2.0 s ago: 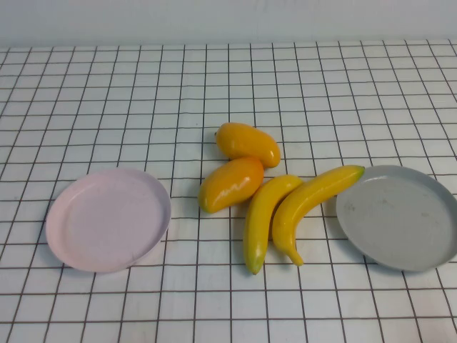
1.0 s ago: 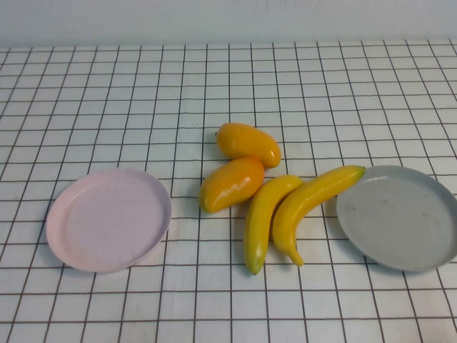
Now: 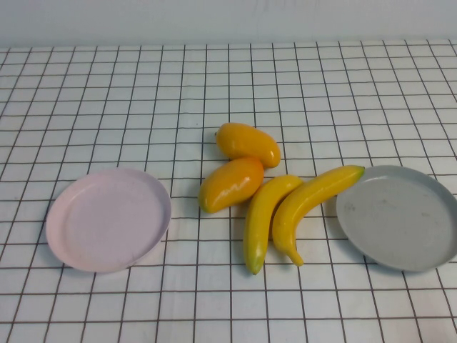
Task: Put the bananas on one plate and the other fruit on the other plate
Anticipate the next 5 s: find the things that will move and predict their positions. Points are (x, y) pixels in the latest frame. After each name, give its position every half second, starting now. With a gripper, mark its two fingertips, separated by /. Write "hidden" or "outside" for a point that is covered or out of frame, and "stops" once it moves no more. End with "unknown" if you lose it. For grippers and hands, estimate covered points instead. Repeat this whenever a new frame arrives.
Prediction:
orange mango with green tip: (231, 184) (231, 184) (231, 184) (231, 184) (231, 184) (231, 184) (231, 184) (224, 157) (216, 130) (132, 150) (79, 208)
robot's left gripper: outside outside outside (2, 286)/(2, 286) (53, 208)/(53, 208) (135, 160)/(155, 176) (202, 152)/(234, 179) (213, 178)/(242, 204) (213, 167)/(237, 190) (91, 163)/(124, 182) (55, 203)/(95, 216)

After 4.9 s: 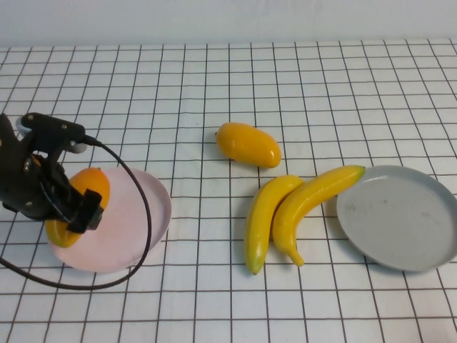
orange mango with green tip: (78, 207) (82, 213) (83, 214) (84, 214) (85, 215) (85, 215) hidden hidden hidden (84, 215) (81, 216)
yellow-orange mango: (248, 144) (248, 144) (248, 144) (248, 144) (248, 144) (250, 144) (243, 147) (238, 148) (177, 153) (125, 187) (117, 209)
robot's left gripper: (55, 209)/(94, 222) (82, 155)/(123, 173) (194, 117)/(227, 139) (225, 125)/(248, 152) (247, 101)/(238, 139) (261, 127)/(247, 161) (272, 138)/(261, 172) (260, 138)/(257, 166) (203, 110)/(216, 138) (128, 184)/(157, 197) (128, 186)/(155, 198)

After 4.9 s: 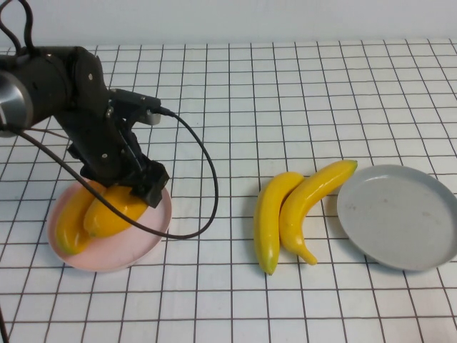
yellow-orange mango: (118, 209) (116, 209) (125, 216) (134, 224) stops
robot's left gripper: (125, 191)/(154, 202) (127, 190)/(154, 203) (120, 189)/(158, 203) (133, 197)/(138, 199) (67, 203)/(67, 203) outside outside outside outside stops

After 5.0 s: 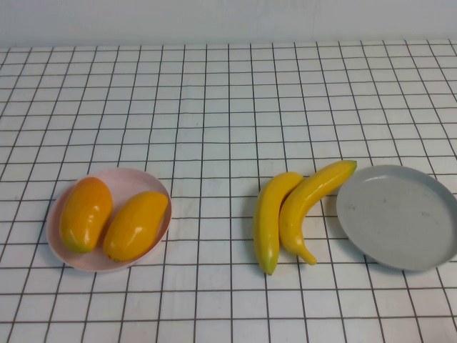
yellow banana: (306, 203) (306, 203) (306, 203) (306, 203) (306, 203) (306, 203) (306, 203) (306, 203) (307, 198) (330, 178) (402, 180)
robot's right gripper: outside outside outside outside outside (439, 229)/(439, 229) (353, 219)/(365, 214) (294, 259)/(321, 242) (302, 269)/(318, 256) (322, 223)/(328, 218) (456, 247)/outside

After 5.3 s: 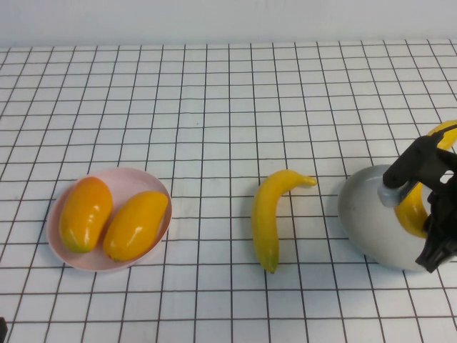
greenish yellow banana: (270, 213) (270, 213) (270, 213) (270, 213) (270, 213) (262, 198) (320, 189) (422, 184) (456, 179) (438, 220) (432, 215)
yellow banana: (421, 188) (401, 222) (399, 222) (399, 222) (399, 222) (399, 222) (399, 222) (399, 222) (399, 222) (395, 222) (392, 220)
robot's right gripper: (437, 247)/(442, 241) (425, 271)/(434, 258) (393, 221)/(423, 206) (291, 234)/(313, 220) (248, 227)/(281, 217) (252, 235)/(272, 229) (278, 187)/(298, 175) (424, 232)/(450, 223) outside (421, 244)/(445, 244) (412, 242)/(444, 241)

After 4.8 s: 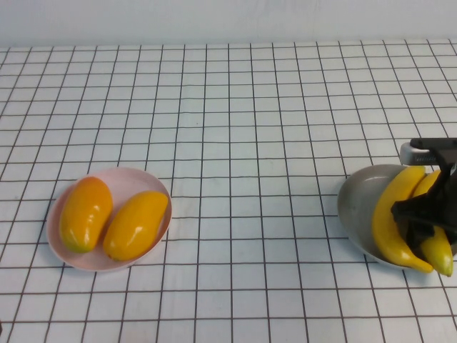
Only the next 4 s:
robot's right gripper: (414, 241)/(442, 241) (419, 212)/(450, 211) outside outside outside outside outside stops

